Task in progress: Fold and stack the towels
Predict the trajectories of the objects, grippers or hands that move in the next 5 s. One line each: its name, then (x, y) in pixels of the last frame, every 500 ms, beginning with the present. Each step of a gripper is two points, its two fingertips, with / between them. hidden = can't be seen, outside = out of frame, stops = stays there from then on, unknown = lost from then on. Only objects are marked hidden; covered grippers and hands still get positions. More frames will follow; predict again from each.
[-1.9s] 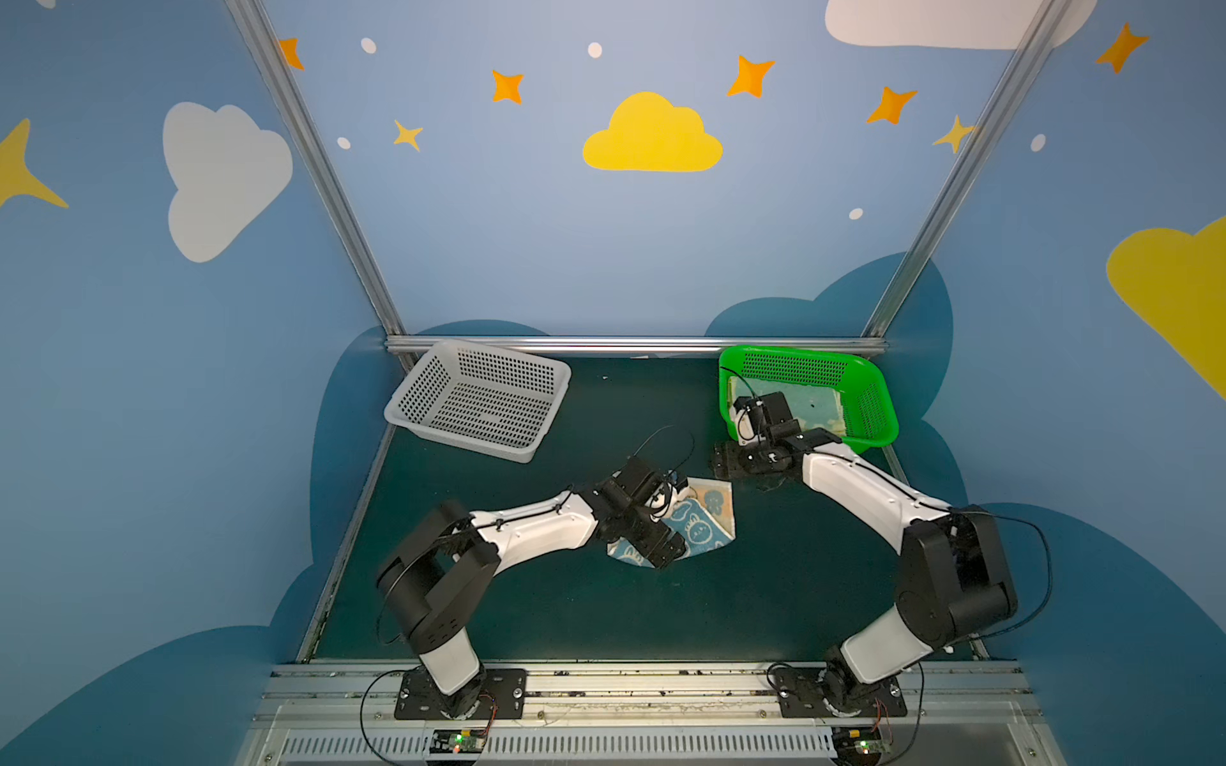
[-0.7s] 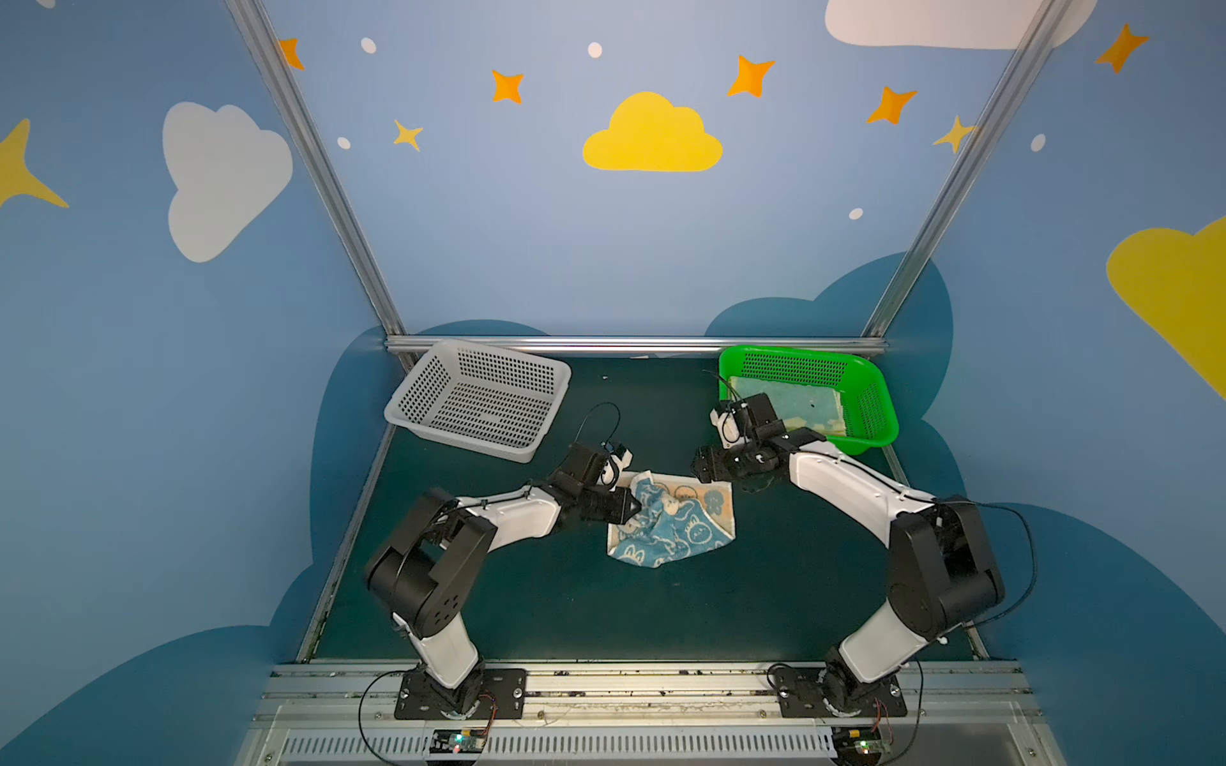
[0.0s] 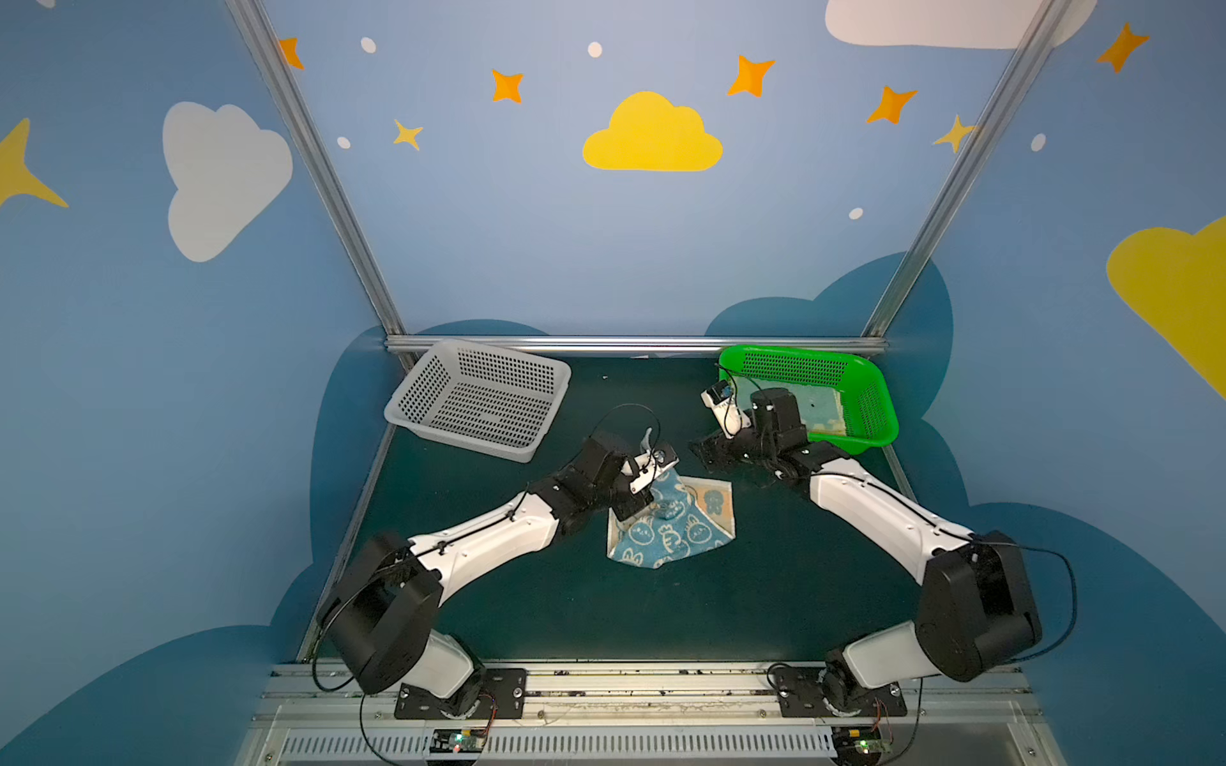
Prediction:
left gripper: (657, 483)/(655, 488) (649, 471)/(649, 477) (665, 498)/(663, 504) (671, 527)/(669, 532) (674, 529)/(670, 534) (663, 506)/(655, 521) (652, 512)/(636, 536) (644, 517)/(626, 542) (634, 490)/(621, 521) (630, 488)/(617, 523) (630, 481)/(617, 515)
right gripper: (692, 448)/(711, 467) (722, 454)/(734, 481) (718, 456)/(730, 481) (720, 454)/(730, 477) (720, 452)/(730, 475) (724, 452)/(734, 473) (723, 457)/(731, 478) (711, 454)/(718, 473) (676, 477)/(692, 490) (674, 479)/(682, 483) (709, 477)/(713, 481)

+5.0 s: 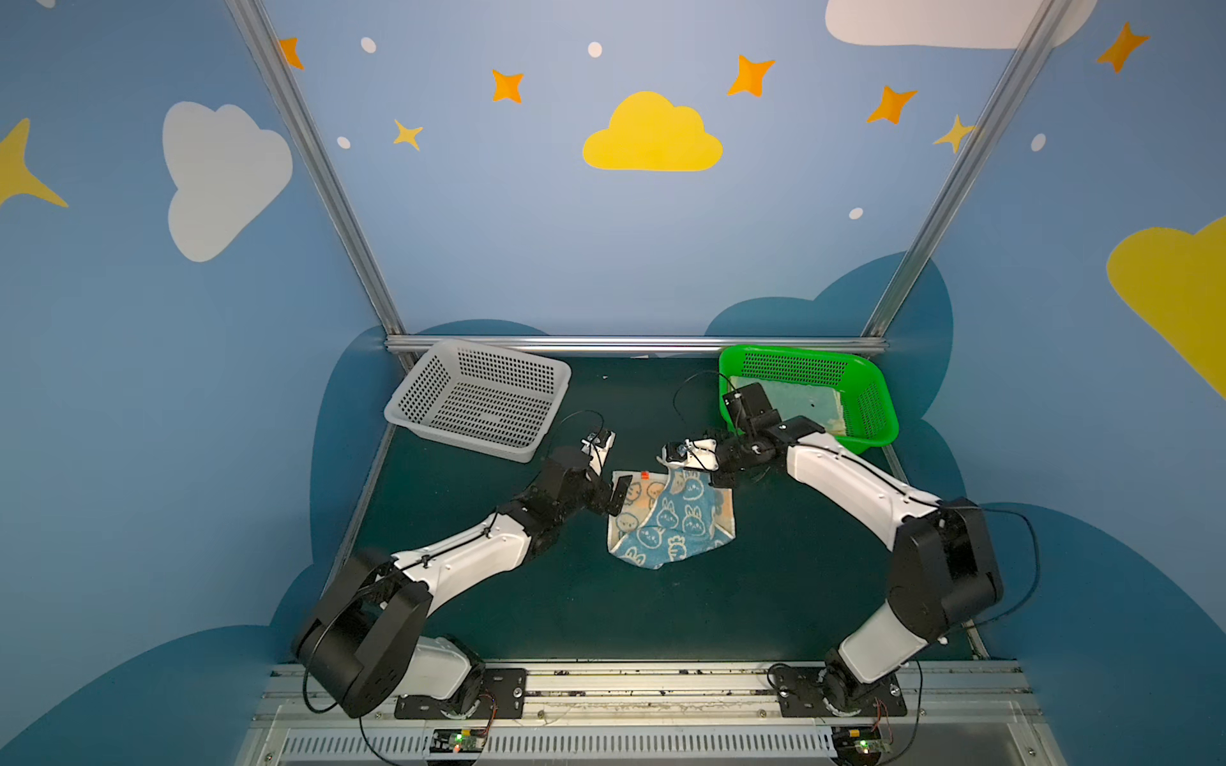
blue and cream rabbit-print towel: (669, 515) (669, 509) (669, 509) (669, 509) (667, 508) (664, 501) (663, 492) (661, 492) (661, 492) (659, 490) (667, 431)
left gripper: (630, 481)/(617, 515) (642, 483)/(619, 513) (639, 477)/(618, 507) (636, 471)/(617, 500) (644, 462)/(636, 476) (649, 454)/(645, 461) (649, 448)/(646, 454) (646, 448)/(642, 454) (644, 446)/(640, 452) (640, 446)/(636, 452) (638, 370)/(634, 375)
right gripper: (709, 477)/(713, 481) (699, 463)/(703, 469) (698, 463)/(702, 469) (697, 463)/(701, 469) (681, 467)/(685, 473) (667, 468)/(671, 474) (670, 465)/(674, 471) (682, 467)/(686, 473) (695, 473)/(699, 479) (693, 473)/(697, 479) (732, 356)/(734, 362)

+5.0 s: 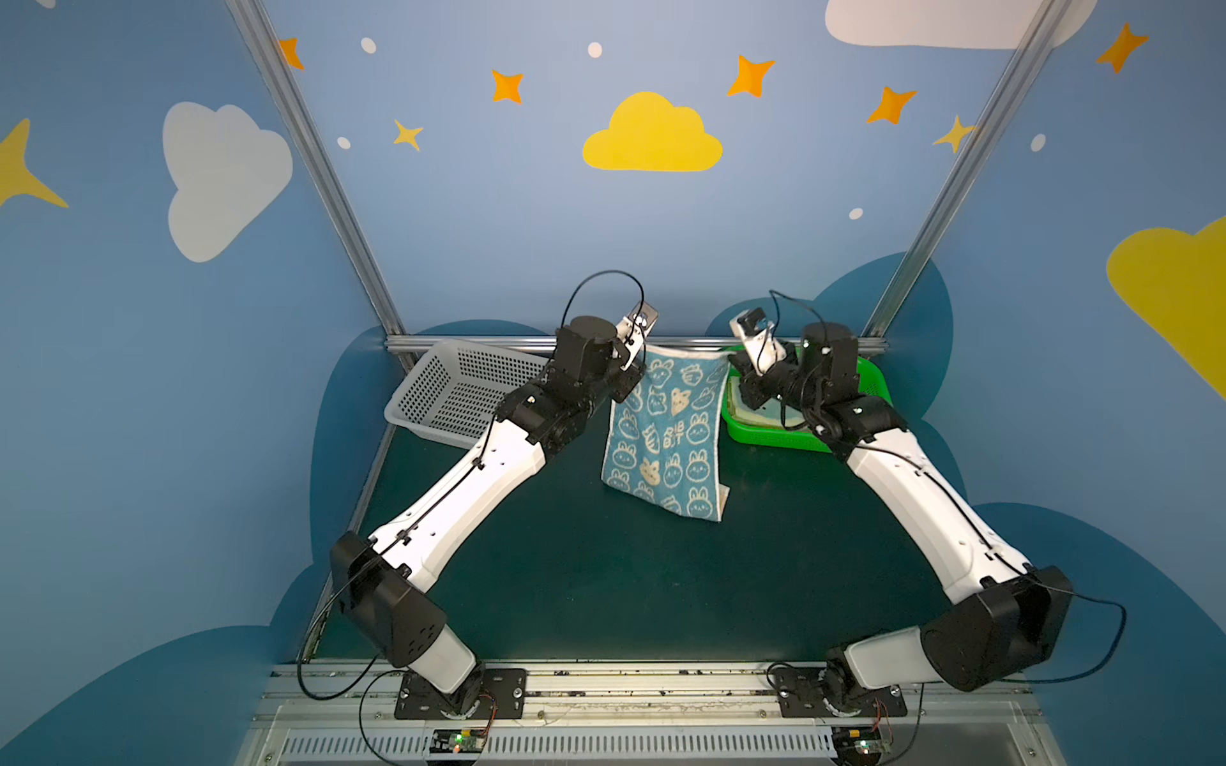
blue and cream rabbit-print towel: (667, 431) (665, 446) (664, 462) (663, 477) (659, 451) (659, 452) (659, 466) (659, 480) (659, 484) stops
left gripper: (638, 370)/(634, 375) (626, 376)/(623, 382) (614, 382)/(611, 389) (601, 389)/(600, 396) (612, 382)/(607, 385) (615, 395)/(609, 396) (615, 426)/(609, 426) (618, 462)/(612, 462) (620, 491)/(615, 491) (621, 513)/(615, 513) (619, 532)/(613, 532)
right gripper: (732, 356)/(734, 362) (730, 356)/(732, 361) (728, 355)/(730, 361) (726, 354)/(728, 360) (706, 346)/(708, 352) (700, 365)/(702, 370) (705, 397)/(707, 403) (712, 444)/(713, 450) (717, 469)/(719, 475) (717, 494)/(719, 500) (716, 523)/(720, 527)

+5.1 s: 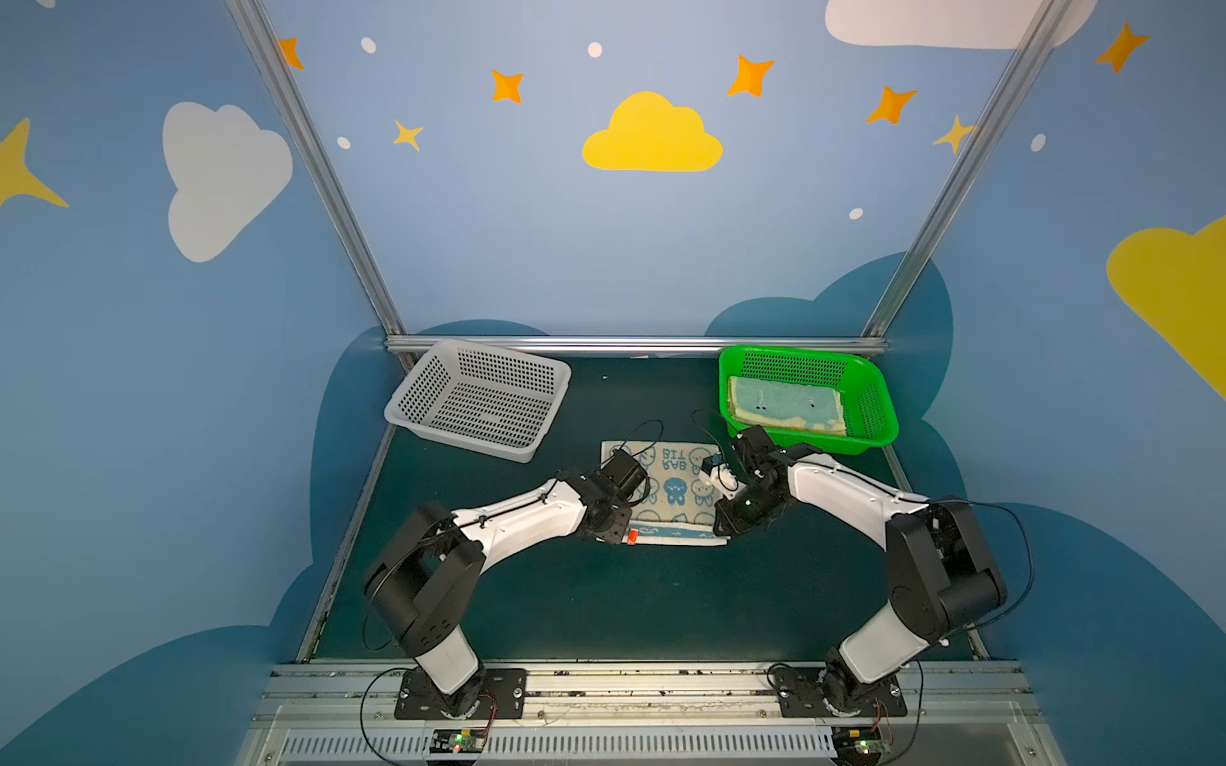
blue and cream rabbit-print towel: (661, 494) (663, 498) (663, 498) (663, 498) (663, 498) (661, 511) (663, 521) (663, 523) (663, 523) (655, 510) (649, 507)
left gripper: (619, 536)/(613, 536) (628, 515)/(617, 540) (621, 440)/(615, 463) (624, 445)/(611, 453) (619, 456)/(611, 458) (605, 478)/(597, 480) (600, 496)/(593, 498) (600, 500)/(592, 502) (600, 500)/(592, 502) (597, 485)/(591, 487) (595, 489)/(589, 491)
right gripper: (716, 529)/(720, 532) (711, 506)/(720, 517) (697, 481)/(709, 496) (698, 468)/(709, 483) (703, 433)/(713, 448) (686, 429)/(699, 443) (676, 437)/(690, 449) (673, 447)/(683, 455) (674, 448)/(680, 453) (678, 437)/(684, 440) (683, 438)/(688, 443)

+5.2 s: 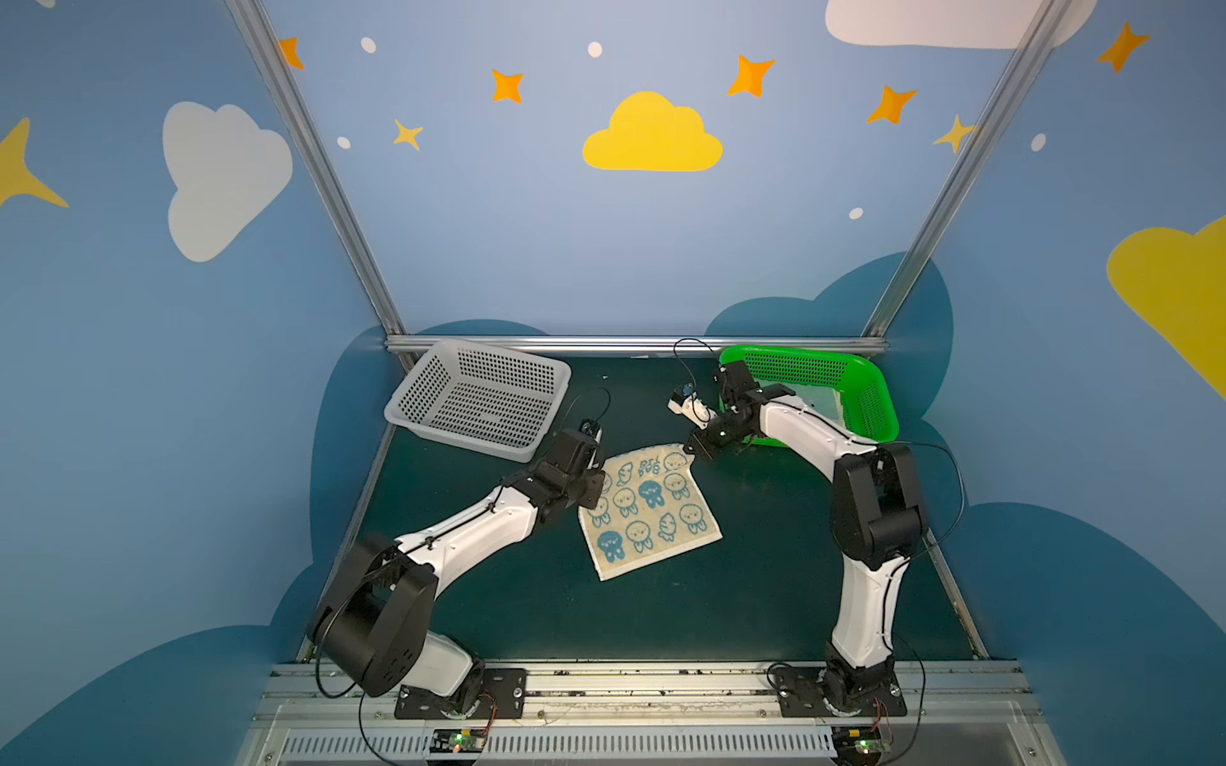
blue and cream rabbit-print towel: (649, 511) (652, 519) (654, 529) (655, 532) (655, 532) (655, 532) (655, 532) (654, 532) (646, 529) (644, 501) (667, 437)
left gripper: (594, 502)/(588, 504) (600, 533)/(595, 535) (605, 562)/(599, 564) (610, 581)/(603, 584) (613, 576)/(603, 585) (617, 571)/(603, 586) (636, 556)/(619, 578) (630, 560)/(615, 581) (629, 553)/(616, 575) (634, 543)/(621, 567) (634, 533)/(624, 561)
right gripper: (686, 446)/(690, 452) (698, 467)/(702, 473) (709, 498)/(713, 504) (709, 506)/(716, 514) (703, 500)/(712, 511) (697, 494)/(709, 507) (699, 490)/(709, 506) (695, 499)/(704, 513) (676, 501)/(682, 507) (672, 469)/(678, 475) (694, 405)/(700, 411)

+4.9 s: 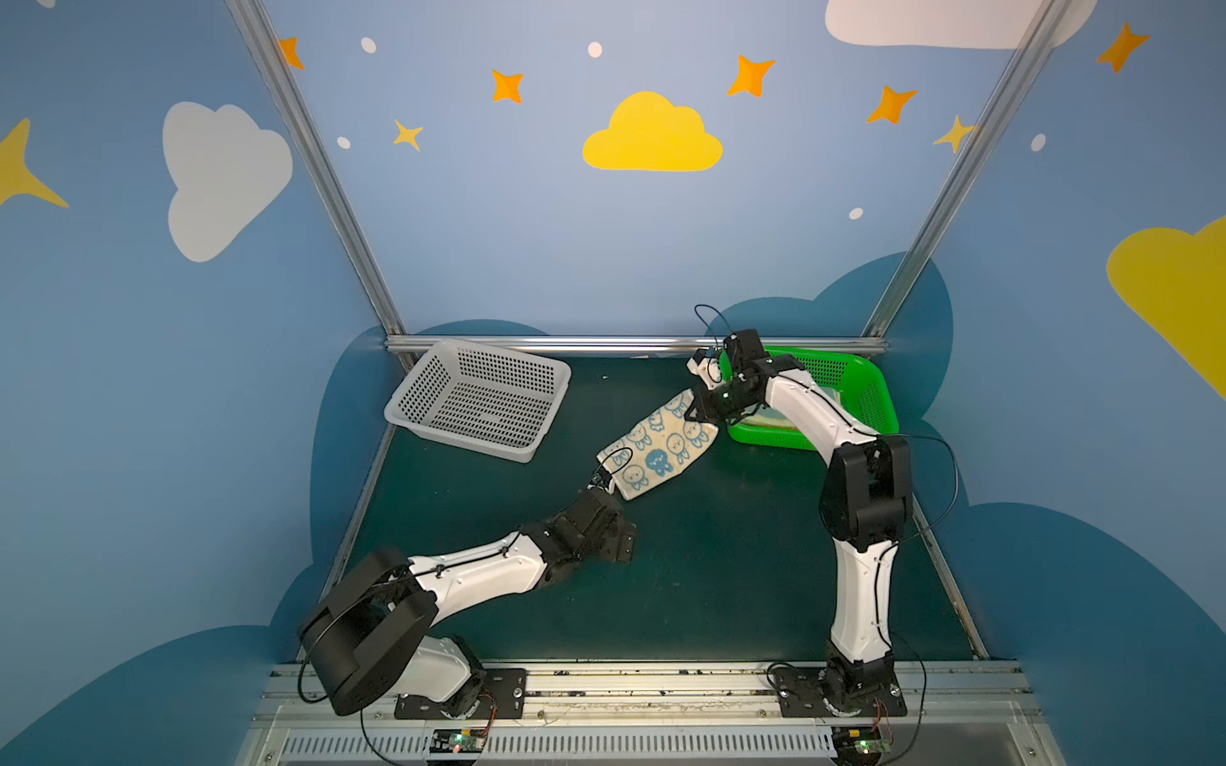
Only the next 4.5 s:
blue and cream rabbit-print towel: (659, 446) (697, 398) (736, 390) (784, 393) stops
left gripper: (634, 534)/(625, 561) (632, 529)/(623, 559) (631, 527)/(623, 559) (636, 521)/(626, 553) (636, 521)/(626, 553) (636, 517)/(626, 550) (568, 494)/(550, 515) (526, 480)/(503, 493) stops
right gripper: (686, 414)/(692, 419) (728, 372)/(732, 377) (769, 379)/(773, 385) (814, 381)/(818, 387) (818, 383)/(824, 393) (803, 387)/(806, 406) (783, 430)/(785, 454) (773, 458)/(773, 484) (775, 462)/(775, 489) (777, 466)/(777, 493)

